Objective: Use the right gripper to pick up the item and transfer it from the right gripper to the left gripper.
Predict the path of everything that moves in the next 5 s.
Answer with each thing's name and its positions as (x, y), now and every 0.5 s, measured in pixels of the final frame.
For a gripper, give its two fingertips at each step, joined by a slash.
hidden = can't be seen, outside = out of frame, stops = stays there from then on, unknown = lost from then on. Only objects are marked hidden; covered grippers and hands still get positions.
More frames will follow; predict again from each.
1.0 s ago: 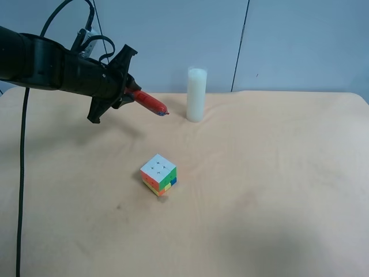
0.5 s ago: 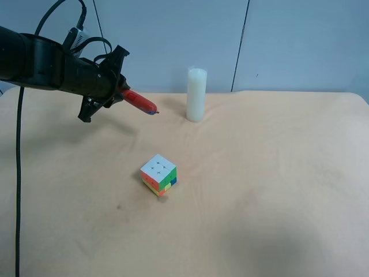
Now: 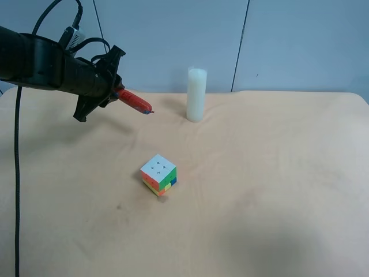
red sausage stick: (117, 91) (86, 92) (73, 99) (88, 113) (104, 123) (106, 133) (113, 145) stops
left gripper: (124, 87)/(116, 99) (93, 86)/(80, 92) (80, 97)/(67, 96) (95, 110)/(82, 107) (110, 117)/(99, 115) (113, 120)/(91, 116) (123, 122)/(82, 115) (110, 107)/(65, 102) (92, 87)/(42, 85) (101, 80)/(42, 77) (77, 96)/(20, 94)

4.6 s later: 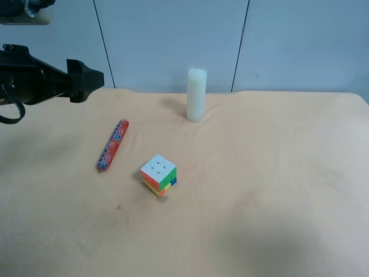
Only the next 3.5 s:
left gripper: (104, 79)/(43, 76) (70, 100)/(15, 98) (52, 111)/(0, 110) outside outside outside outside outside

